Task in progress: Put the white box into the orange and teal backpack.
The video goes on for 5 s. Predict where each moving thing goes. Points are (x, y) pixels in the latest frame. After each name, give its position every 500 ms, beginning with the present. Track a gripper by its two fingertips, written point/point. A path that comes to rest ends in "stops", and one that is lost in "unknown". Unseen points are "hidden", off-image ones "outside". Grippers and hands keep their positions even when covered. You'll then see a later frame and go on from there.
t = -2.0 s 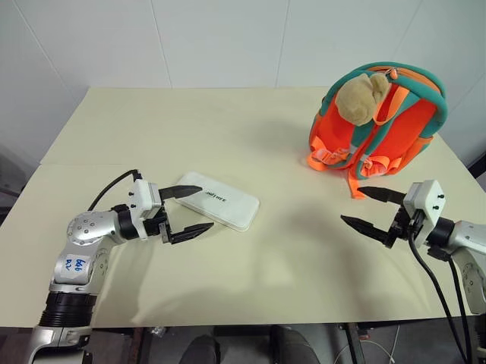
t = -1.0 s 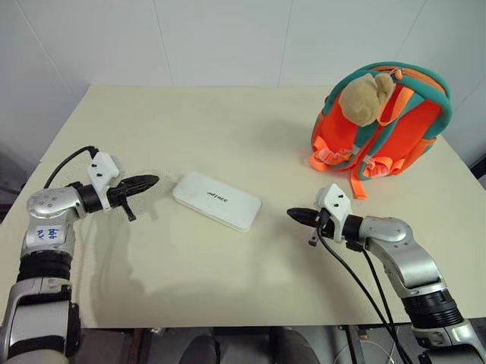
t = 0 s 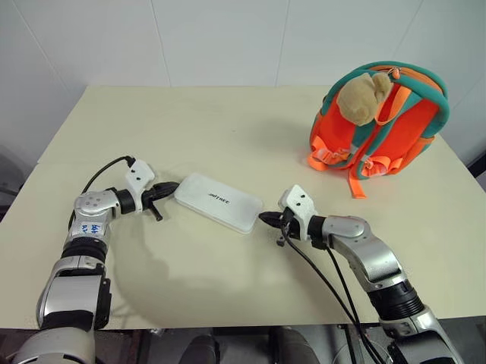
white box: (219, 202) (229, 208) (258, 219) (273, 227) stops
left gripper: (178, 184)/(180, 185) (185, 196)/(186, 198) (211, 217)/(212, 219) (224, 226)/(225, 228) (217, 226)/(220, 231) (198, 216)/(208, 230) (219, 228)/(230, 237) (226, 224)/(239, 234) (230, 221)/(244, 229) (234, 222)/(247, 229) (238, 224)/(248, 228)
right gripper: (260, 215)/(258, 216) (273, 214)/(272, 216) (305, 218)/(304, 220) (320, 225)/(318, 227) (326, 221)/(322, 226) (342, 211)/(329, 227) (324, 223)/(313, 235) (320, 226)/(308, 238) (315, 223)/(303, 236) (313, 225)/(301, 239) (318, 235)/(306, 250)

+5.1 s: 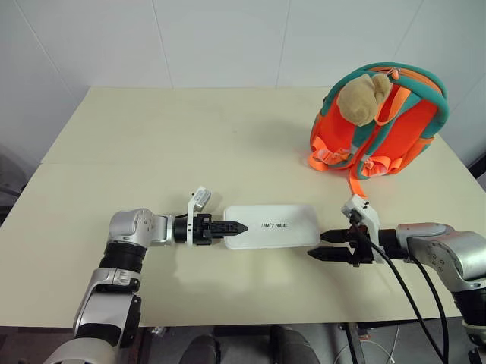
white box: (272, 226) (257, 228) (241, 229) (234, 227) (205, 208) (180, 194) (167, 182) (170, 148) (198, 131) (208, 136) (229, 159)
orange and teal backpack: (377, 121) (377, 121) (376, 120) (370, 118) (357, 120) (328, 147) (299, 181) stops
tan plush zipper charm: (361, 99) (361, 99) (358, 97) (350, 95) (319, 81) (288, 107) (275, 159) (286, 177) (284, 187) (282, 180) (286, 181)
left gripper: (239, 224)/(248, 228) (226, 228)/(234, 231) (212, 231)/(219, 234) (205, 231)/(212, 233) (181, 213)/(185, 215) (160, 203)/(163, 204) (148, 196)/(151, 196) (144, 172)/(148, 172) (160, 159)/(166, 159) (166, 151)/(177, 160) (190, 154)/(196, 172)
right gripper: (319, 237)/(307, 253) (351, 191)/(335, 207) (373, 138)/(355, 147) (350, 129)/(341, 130) (327, 128)/(318, 127) (312, 165)/(303, 165) (312, 211)/(303, 214) (307, 214)/(298, 217) (303, 216)/(294, 219) (301, 215)/(292, 218) (298, 216)/(289, 219)

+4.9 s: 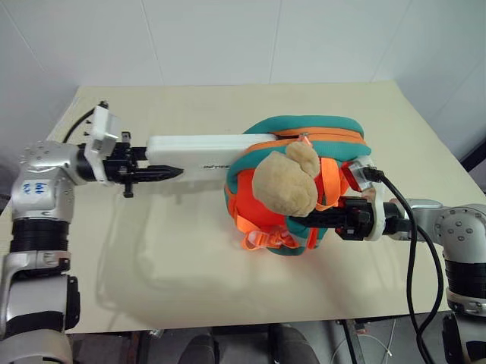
white box: (216, 157) (267, 163) hidden hidden hidden hidden hidden hidden hidden hidden hidden
tan plush zipper charm: (286, 180) (286, 183) (289, 181) (292, 184) (296, 186) (306, 185) (314, 178) (294, 176) (221, 168) (197, 180) (215, 206)
left gripper: (176, 152)/(184, 171) (239, 160)/(241, 175) (276, 165)/(273, 182) (276, 166)/(272, 196) (276, 168)/(272, 209) (287, 166)/(282, 213) (300, 157)/(304, 195) (278, 163)/(283, 180) (208, 155)/(213, 170) (188, 171)/(193, 180) (208, 199)/(213, 210)
right gripper: (298, 215)/(289, 218) (300, 216)/(291, 219) (296, 213)/(287, 216) (294, 211)/(284, 215) (291, 210)/(282, 213) (289, 209)/(280, 212) (287, 207)/(278, 209) (285, 209)/(276, 212) (284, 213)/(275, 216) (283, 218)/(274, 221) (287, 212)/(278, 215)

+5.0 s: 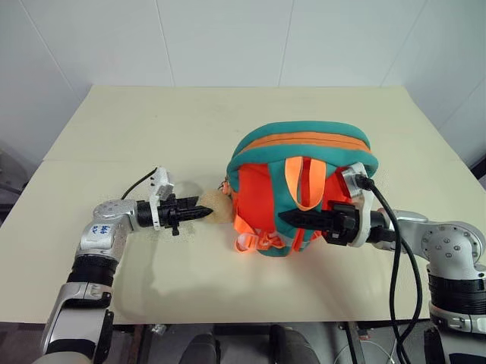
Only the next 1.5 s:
tan plush zipper charm: (215, 206) (214, 189) (212, 194) (210, 197)
left gripper: (208, 199)/(213, 210) (192, 202)/(200, 234) (196, 207)/(204, 242) (198, 210)/(207, 247)
right gripper: (287, 212)/(278, 215) (319, 202)/(311, 227) (348, 203)/(339, 231) (366, 203)/(356, 233)

